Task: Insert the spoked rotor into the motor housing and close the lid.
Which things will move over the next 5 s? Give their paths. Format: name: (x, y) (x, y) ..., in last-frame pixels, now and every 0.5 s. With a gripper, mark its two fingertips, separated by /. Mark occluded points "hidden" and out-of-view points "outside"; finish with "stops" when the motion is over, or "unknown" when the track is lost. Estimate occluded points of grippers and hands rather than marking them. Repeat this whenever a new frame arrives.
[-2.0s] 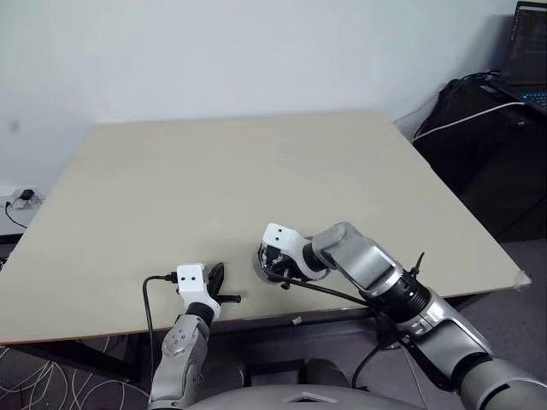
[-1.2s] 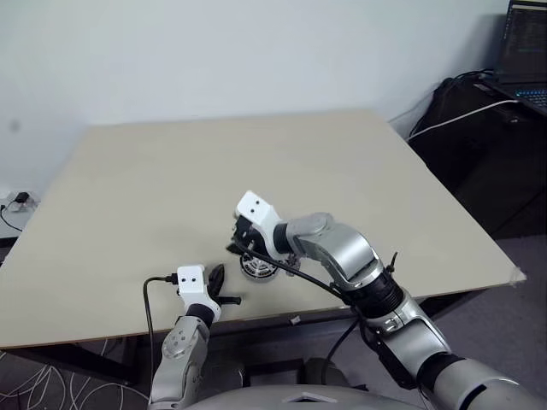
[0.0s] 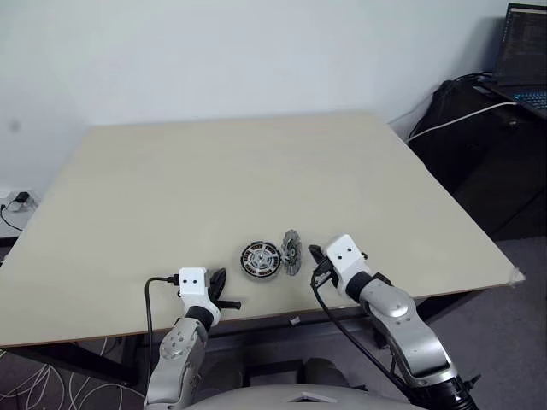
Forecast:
gray housing lid: (291, 254) (286, 252) (270, 255) (264, 257) (260, 257) stops
right gripper: (309, 248)/(311, 245) (292, 252)/(294, 249) (272, 256)/(274, 253) (265, 256)/(271, 248) (260, 254)/(272, 242) (250, 262)/(270, 239) (246, 267)/(265, 243) stops

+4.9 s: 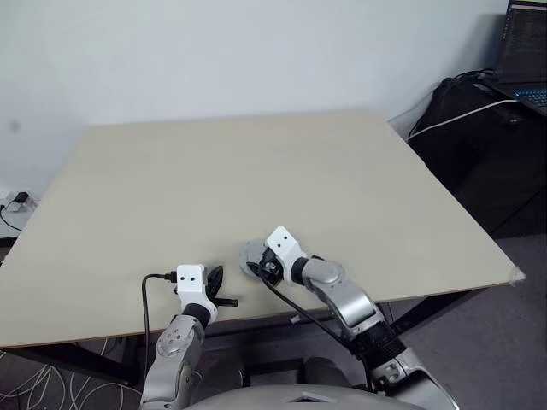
left gripper: (220, 266)/(223, 266) (233, 244)/(235, 245) (242, 240)/(244, 242) (245, 247)/(247, 250) (246, 251)/(248, 255) (247, 252)/(249, 255) (247, 252)/(248, 255) (247, 251)/(248, 255) (245, 250)/(245, 254) (241, 250)/(242, 253) (237, 249)/(238, 253)
right gripper: (246, 263)/(266, 245) (246, 264)/(265, 245) (246, 264)/(265, 245) (246, 264)/(265, 245) (248, 262)/(266, 243) (250, 256)/(272, 235) (255, 256)/(271, 246) (259, 255)/(270, 257) (260, 256)/(268, 265) stops

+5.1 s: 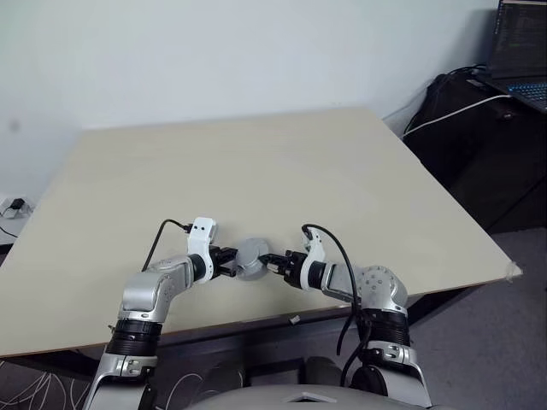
gray motor housing: (252, 260) (253, 251) (253, 241) (250, 231) (240, 236) (231, 245) (226, 252) (219, 248) (201, 235) (182, 222) (189, 221)
gray housing lid: (252, 255) (252, 247) (252, 236) (248, 226) (238, 232) (229, 242) (225, 248) (218, 244) (200, 231) (182, 219) (189, 217)
left gripper: (237, 249)/(238, 253) (231, 252)/(231, 257) (224, 255)/(223, 262) (215, 256)/(214, 264) (218, 247)/(218, 260) (220, 244)/(220, 261) (221, 243)/(220, 262) (213, 240)/(213, 257) (195, 228)/(196, 244) (178, 217)/(179, 231) (184, 213)/(186, 228)
right gripper: (258, 258)/(265, 268) (260, 250)/(267, 260) (263, 239)/(269, 250) (262, 228)/(268, 240) (254, 234)/(261, 246) (247, 242)/(255, 254) (243, 248)/(252, 260) (246, 248)/(259, 255) (255, 248)/(275, 240) (264, 247)/(291, 225) (264, 249)/(291, 228)

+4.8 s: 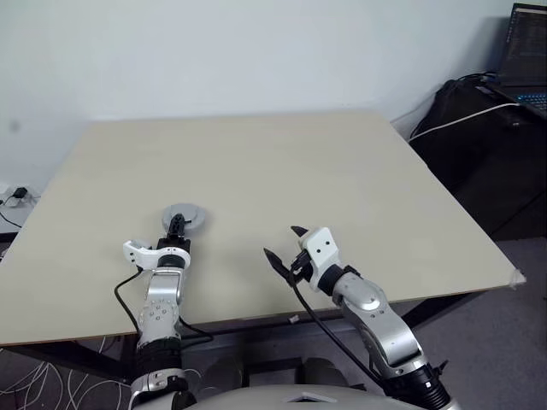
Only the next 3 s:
gray motor housing: (184, 221) (196, 220) (192, 225) stops
gray housing lid: (184, 218) (196, 217) (192, 221) stops
left gripper: (179, 214)/(180, 230) (191, 211)/(195, 226) (190, 209)/(196, 228) (176, 231)/(196, 235) (162, 252)/(197, 243) (176, 256)/(213, 257) (178, 258)/(214, 259)
right gripper: (263, 248)/(291, 226) (266, 251)/(292, 230) (266, 249)/(292, 229) (279, 251)/(308, 234) (293, 253)/(324, 239) (308, 259)/(340, 249) (315, 254)/(351, 248)

